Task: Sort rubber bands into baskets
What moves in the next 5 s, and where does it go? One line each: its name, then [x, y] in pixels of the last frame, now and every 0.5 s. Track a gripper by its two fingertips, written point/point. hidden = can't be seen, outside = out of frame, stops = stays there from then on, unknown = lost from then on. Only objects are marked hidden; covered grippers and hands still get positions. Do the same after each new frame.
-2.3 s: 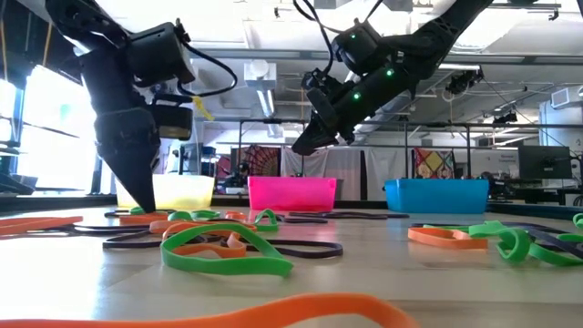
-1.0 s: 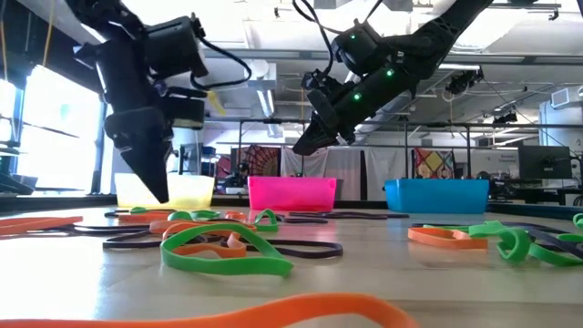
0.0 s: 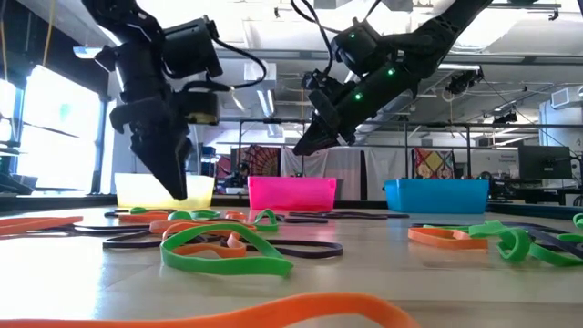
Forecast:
orange rubber band: [143, 218] [163, 208] [182, 198] [202, 189] [241, 180] [280, 172] hidden hidden hidden hidden hidden
robot's left gripper: [182, 198]/[178, 197] [178, 221]/[172, 221] [178, 214]/[177, 214] [216, 174]/[216, 174] [266, 138]/[266, 138] [292, 153]/[292, 153] [290, 160]/[291, 160] [299, 155]/[299, 155] [280, 129]/[280, 129] [236, 112]/[236, 112] [158, 138]/[154, 136]
robot's right gripper: [294, 153]/[294, 153] [295, 154]/[295, 154] [295, 154]/[295, 154] [295, 154]/[295, 154] [294, 153]/[294, 153] [295, 154]/[295, 154] [296, 155]/[296, 155] [297, 156]/[297, 156] [295, 168]/[295, 168] [285, 175]/[285, 175] [282, 173]/[282, 173]

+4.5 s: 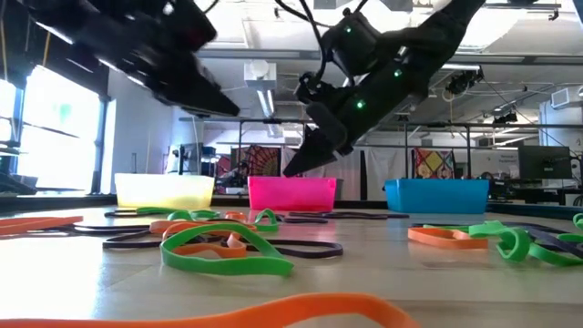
orange rubber band: [201, 227] [201, 227] [201, 227] [203, 227] [209, 212] [220, 149] [254, 137] [276, 157] hidden hidden hidden
robot's left gripper: [236, 112]/[236, 112] [158, 138]/[154, 136] [177, 212]/[166, 215] [171, 226]/[160, 230] [163, 233]/[162, 233] [221, 128]/[221, 128] [262, 124]/[262, 124] [281, 148]/[281, 148] [285, 175]/[285, 175] [280, 178]/[283, 178] [273, 144]/[273, 144]
robot's right gripper: [285, 175]/[285, 175] [282, 173]/[282, 173] [282, 173]/[282, 173] [283, 173]/[283, 173] [284, 174]/[284, 174] [283, 173]/[283, 173] [282, 171]/[282, 171] [279, 166]/[279, 166] [279, 165]/[279, 165] [279, 165]/[279, 165] [273, 157]/[273, 157]

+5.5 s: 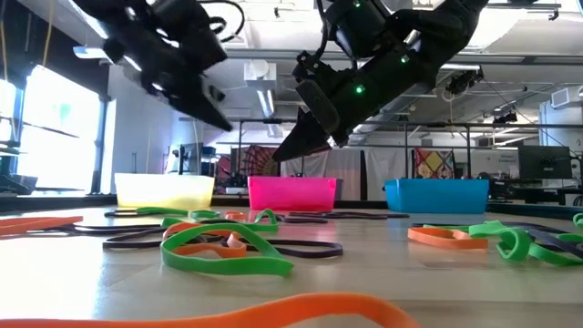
orange rubber band: hidden hidden hidden hidden hidden [100, 174] [230, 137] [263, 156] [276, 169] hidden hidden
robot's left gripper: [228, 130]/[226, 129] [90, 117]/[79, 112] outside outside outside [140, 142]/[140, 142] [242, 125]/[242, 125] [265, 150]/[265, 150] [277, 164]/[278, 164] [292, 156]/[294, 156] [307, 146]/[307, 145]
robot's right gripper: [274, 159]/[274, 159] [274, 159]/[274, 159] [276, 161]/[276, 161] [277, 163]/[277, 163] [275, 161]/[275, 161] [276, 161]/[276, 161] [278, 164]/[279, 164] [280, 166]/[280, 166] [284, 169]/[284, 169] [285, 166]/[289, 166] [293, 169]/[300, 170]

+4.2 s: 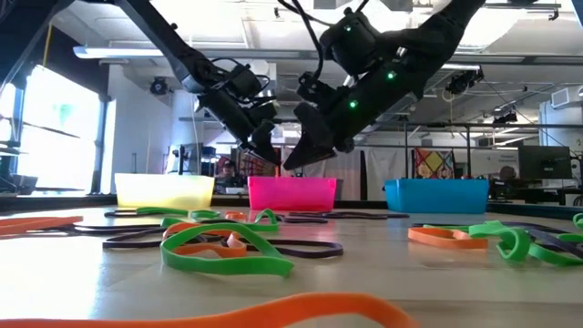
orange rubber band: [447, 238] [447, 238] [447, 238] [447, 238] [447, 238] [447, 238] [448, 238] [401, 211] [341, 178] [309, 161] [315, 167]
twisted green rubber band: [500, 241] [500, 241] [500, 241] [500, 241] [500, 241] [500, 241] [500, 241] [493, 240] [484, 239] [479, 239] [479, 239]
robot's left gripper: [278, 164]/[280, 164] [300, 150]/[302, 150] [301, 143]/[301, 143] [270, 119]/[270, 119] [261, 108]/[261, 108] stops
robot's right gripper: [285, 167]/[285, 167] [288, 165]/[295, 165] [298, 174]/[304, 175] [367, 197]/[362, 199] [428, 202]/[408, 205] [426, 214]/[411, 214] [428, 235]/[421, 234] [397, 215]/[397, 215] [316, 169]/[316, 169] [320, 150]/[320, 150] [311, 167]/[311, 167]

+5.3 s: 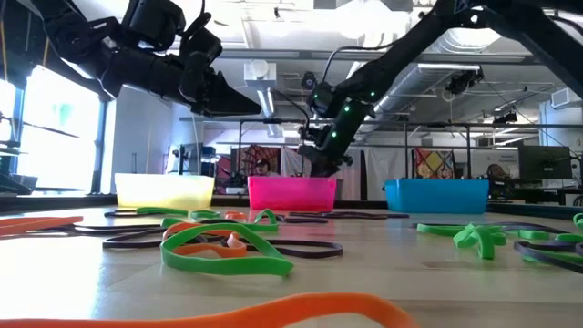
orange rubber band: [240, 217] [240, 217] [240, 217] [240, 217] [240, 217] [240, 217] [240, 217] [240, 217] [242, 212] [249, 202] [256, 191]
robot's left gripper: [261, 110]/[261, 110] [260, 115]/[260, 115] [246, 123]/[246, 123] [246, 121]/[246, 121] [246, 121]/[246, 121] [246, 123]/[246, 123] [246, 123]/[246, 123] [233, 129]/[233, 129] [223, 126]/[223, 126] stops
robot's right gripper: [309, 188]/[310, 188] [294, 172]/[301, 171] [269, 188]/[277, 189] [279, 155]/[286, 156] [287, 196]/[288, 196] [291, 187]/[291, 187] [284, 164]/[284, 164] [255, 159]/[255, 159] [230, 190]/[237, 191] [233, 213]/[237, 213] [244, 181]/[244, 181]

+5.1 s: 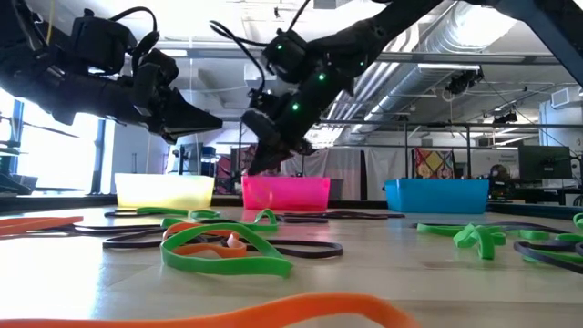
orange rubber band: [205, 241] [205, 241] [205, 241] [205, 241] [205, 241] [205, 241] [205, 241] [204, 241] [216, 237] [216, 159] [238, 149]
robot's left gripper: [223, 125]/[223, 125] [223, 124]/[223, 124] [223, 124]/[223, 124] [223, 127]/[223, 127] [223, 128]/[223, 128] [223, 127]/[223, 127] [220, 137]/[220, 137] stops
robot's right gripper: [253, 172]/[253, 172] [283, 163]/[283, 163] [302, 175]/[303, 175] [293, 141]/[302, 142] [283, 95]/[286, 108] [234, 124]/[240, 143] [232, 201]/[236, 208] [217, 231]/[221, 233] [218, 231]/[219, 231] [199, 141]/[199, 141] [245, 140]/[245, 140]

